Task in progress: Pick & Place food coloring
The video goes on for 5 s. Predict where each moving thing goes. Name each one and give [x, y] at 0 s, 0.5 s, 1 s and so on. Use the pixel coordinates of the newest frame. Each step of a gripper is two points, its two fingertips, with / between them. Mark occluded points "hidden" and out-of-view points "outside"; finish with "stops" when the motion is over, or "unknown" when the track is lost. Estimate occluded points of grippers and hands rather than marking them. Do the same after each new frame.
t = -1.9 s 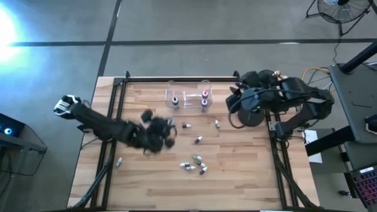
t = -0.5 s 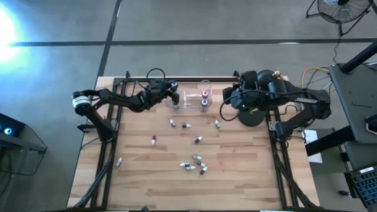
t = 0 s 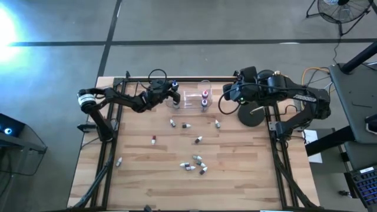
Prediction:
large blue food coloring bottle: [174, 86] [176, 84] [191, 96] [194, 100] [193, 103] [191, 107] stops
robot's left gripper: [175, 84]/[178, 85] [177, 80]/[179, 81] [194, 91]/[196, 93] [196, 97]/[198, 99] [194, 99]/[197, 102] [194, 99]/[197, 102] [192, 97]/[195, 100] [175, 102]/[178, 106] [159, 133]/[162, 136] [148, 145]/[152, 147] [131, 152]/[135, 155]
robot's right gripper: [235, 81]/[239, 80] [235, 81]/[239, 80] [235, 82]/[239, 81] [235, 82]/[239, 81] [236, 82]/[239, 81] [236, 82]/[239, 81] [235, 83]/[240, 81] [233, 85]/[240, 81] [211, 103]/[214, 96] [222, 131]/[224, 125] [227, 141]/[229, 136]

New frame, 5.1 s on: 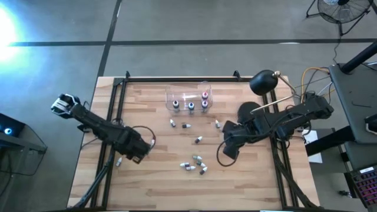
small food coloring bottle: [119, 162] [119, 162] hidden hidden hidden [176, 88] [177, 91] [179, 96] [180, 101] stops
robot's left gripper: [126, 154]/[129, 157] [120, 160]/[124, 163] [120, 163]/[123, 165] [122, 163]/[125, 165] [145, 157]/[146, 157] [171, 100]/[172, 101] [179, 88]/[182, 90] [170, 106]/[174, 110] [158, 120]/[163, 123] [150, 133]/[155, 136] [150, 135]/[154, 139]
robot's right gripper: [227, 142]/[230, 137] [226, 139]/[229, 134] [225, 138]/[228, 133] [224, 136]/[227, 132] [224, 135]/[227, 132] [223, 131]/[225, 127] [222, 131]/[225, 127] [223, 132]/[226, 129] [217, 129]/[222, 125] [212, 124]/[218, 121] [212, 124]/[216, 121]

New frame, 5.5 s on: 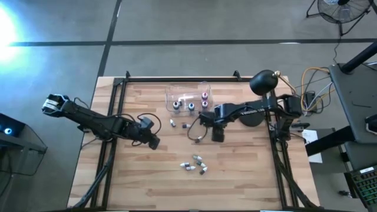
small red food coloring bottle: hidden hidden hidden hidden hidden hidden hidden hidden hidden [181, 96] [190, 103]
robot's left gripper: [155, 136]/[159, 139] [156, 133]/[161, 137] [156, 133]/[161, 137] [156, 134]/[160, 137] [156, 134]/[160, 137] [152, 136]/[157, 138] [152, 142]/[157, 143] [153, 141]/[156, 142] [161, 122]/[162, 123] [175, 90]/[179, 93] [174, 109]/[178, 116]
robot's right gripper: [216, 129]/[217, 124] [215, 128]/[213, 124] [218, 130]/[216, 126] [214, 127]/[214, 126] [192, 90]/[194, 87] [201, 99]/[205, 92] [209, 106]/[215, 100] [210, 105]/[215, 99] [208, 102]/[214, 96] [210, 100]/[217, 94] [209, 107]/[214, 100]

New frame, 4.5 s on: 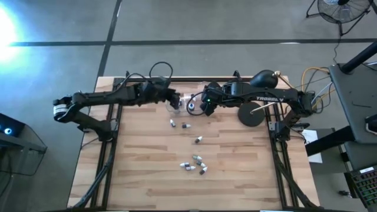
small red food coloring bottle: [181, 96] [190, 103] [197, 108] [198, 108] [199, 108] [199, 108] [199, 108] hidden hidden [199, 108] [199, 108]
small dark food coloring bottle: [199, 140] [199, 140] [199, 140] hidden hidden hidden hidden hidden [189, 97] stops
robot's left gripper: [175, 90]/[179, 93] [174, 109]/[178, 116] [164, 135]/[168, 142] [163, 141]/[164, 143] [161, 143]/[163, 145] [161, 144]/[162, 146] [161, 144]/[162, 146] [161, 144]/[162, 146] [161, 135]/[163, 137] [172, 135]/[173, 138] [179, 138]/[179, 141]
robot's right gripper: [210, 100]/[217, 94] [209, 107]/[214, 100] [205, 140]/[203, 133] [203, 143]/[201, 138] [202, 142]/[198, 135] [202, 143]/[200, 138] [192, 129]/[192, 128] [190, 91]/[193, 86] [193, 87]/[197, 79] [216, 124]/[219, 116] [220, 144]/[223, 136]

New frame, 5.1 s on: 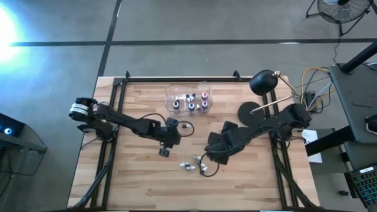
small food coloring bottle: [177, 101] [177, 101] [177, 101] [176, 101] [175, 101] hidden [171, 105] [170, 106] [171, 106] stops
small green food coloring bottle: [186, 125] hidden hidden hidden hidden hidden [178, 98] stops
robot's left gripper: [179, 139]/[178, 142] [189, 128]/[189, 131] [188, 124]/[188, 127] [187, 125]/[187, 128] [193, 118]/[193, 119] [184, 88]/[187, 93] [181, 130]/[181, 137] [173, 130]/[173, 136] [173, 121]/[172, 127] [173, 119]/[172, 124] [174, 122]/[172, 127]

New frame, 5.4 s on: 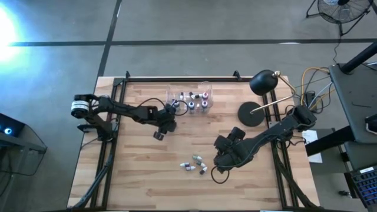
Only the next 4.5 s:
robot's left gripper: [174, 123]/[172, 128] [171, 123]/[170, 129] [174, 117]/[175, 123] [172, 122]/[172, 127] [172, 122]/[172, 128] [170, 114]/[170, 119] [173, 123]/[174, 129] [173, 120]/[175, 126] [175, 118]/[177, 124] [173, 121]/[177, 124]

